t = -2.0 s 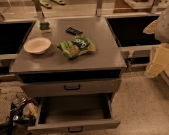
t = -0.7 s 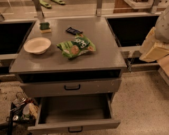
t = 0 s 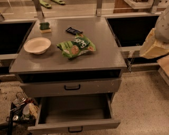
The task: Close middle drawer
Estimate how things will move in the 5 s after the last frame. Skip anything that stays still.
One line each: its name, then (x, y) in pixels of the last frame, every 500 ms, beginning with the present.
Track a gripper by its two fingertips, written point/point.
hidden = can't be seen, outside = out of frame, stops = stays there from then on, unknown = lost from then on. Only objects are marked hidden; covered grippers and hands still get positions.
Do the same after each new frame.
robot gripper: (140, 53)/(140, 55) (139, 54)/(139, 56) (138, 60)/(138, 62) (136, 69)/(136, 71) (134, 78)/(134, 79) (133, 83)/(134, 85) (131, 100)/(131, 102) (128, 112)/(129, 115) (129, 127)/(130, 130) (127, 128)/(128, 131) (122, 131)/(123, 133)

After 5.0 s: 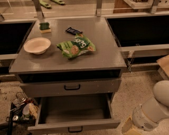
robot gripper: (122, 131)/(123, 133) (121, 131)/(121, 134) (120, 132)/(120, 134) (119, 134)/(119, 134) (117, 134)/(117, 134) (115, 134)/(116, 134) (115, 134)/(116, 134) (113, 132)/(114, 134) (111, 128)/(112, 130) (111, 127)/(111, 129) (110, 126)/(111, 128)

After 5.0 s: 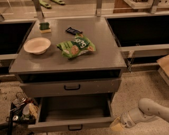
grey drawer with black handle: (75, 114) (75, 113) (75, 113) (75, 112) (75, 110) (75, 108) stops
robot gripper: (110, 126)/(111, 128) (110, 126)/(111, 128) (110, 125)/(111, 130) (110, 123)/(111, 133) (112, 120)/(112, 134) (112, 120)/(112, 133) (111, 126)/(111, 128) (108, 126)/(108, 128) (101, 124)/(101, 126) (101, 122)/(102, 124) (101, 120)/(102, 122)

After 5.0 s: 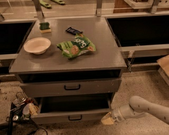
robot gripper: (101, 120)/(102, 122) (101, 120)/(102, 122) (101, 120)/(102, 122) (103, 117)/(101, 127) (107, 112)/(103, 131) (103, 117)/(101, 127) (101, 121)/(102, 122) (101, 119)/(101, 121) (100, 115)/(101, 117) (100, 112)/(101, 114) (100, 111)/(101, 113)

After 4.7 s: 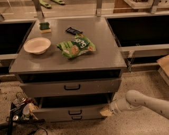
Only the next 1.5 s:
robot gripper: (100, 112)/(101, 113) (100, 111)/(101, 113) (100, 111)/(101, 113) (105, 105)/(100, 120)

